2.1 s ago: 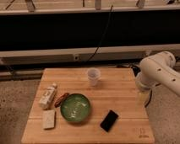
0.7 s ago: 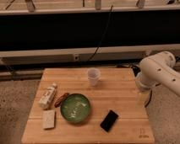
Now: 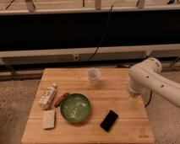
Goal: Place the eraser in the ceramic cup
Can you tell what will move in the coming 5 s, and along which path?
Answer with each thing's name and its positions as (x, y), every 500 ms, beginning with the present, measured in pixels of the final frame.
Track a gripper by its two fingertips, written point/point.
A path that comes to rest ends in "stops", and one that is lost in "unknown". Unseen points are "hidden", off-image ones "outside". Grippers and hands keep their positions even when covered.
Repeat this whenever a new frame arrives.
robot's right gripper: (131, 108)/(125, 87) (126, 112)/(120, 92) (124, 117)/(117, 97) (121, 121)/(112, 102) (120, 125)/(109, 106) (120, 127)/(108, 108) (120, 127)/(108, 109) (120, 128)/(107, 110) (119, 129)/(107, 111) (119, 130)/(107, 112) (117, 129)/(107, 115)

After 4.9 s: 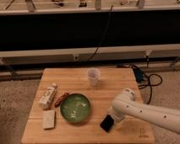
black eraser: (109, 121) (108, 124) (109, 124) (109, 124) (110, 124) (111, 123) (111, 122) (112, 122) (112, 121) (112, 120) (112, 118)
robot's right gripper: (117, 129)/(107, 115) (114, 125)/(109, 119) (112, 123)/(111, 121) (113, 122)/(112, 121) (113, 122)/(112, 121) (114, 122)/(113, 120) (115, 121)/(113, 120) (115, 121)/(114, 119) (115, 120)/(114, 118) (115, 119)/(114, 117) (115, 117)/(114, 115)

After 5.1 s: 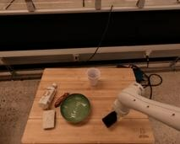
black eraser: (112, 117) (112, 114) (112, 109) (112, 102) (109, 96) (107, 92) (104, 86) (102, 82) (99, 77) (97, 74) (96, 71)
robot's right gripper: (115, 116)/(114, 115) (115, 113)/(113, 111) (115, 108)/(114, 106) (115, 102)/(113, 100) (113, 96)/(111, 94) (110, 91)/(109, 90) (107, 86)/(106, 84) (104, 81)/(103, 80) (102, 76)/(101, 75) (100, 73)/(98, 71) (99, 71)/(97, 69)

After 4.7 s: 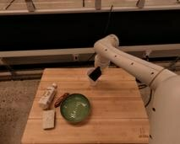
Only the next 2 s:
black eraser: (96, 73) (95, 71) (94, 70) (93, 69) (93, 69)
robot's right gripper: (100, 72)/(99, 71) (99, 70)/(97, 69) (98, 69)/(96, 68) (99, 71)/(93, 66) (103, 73)/(89, 63)

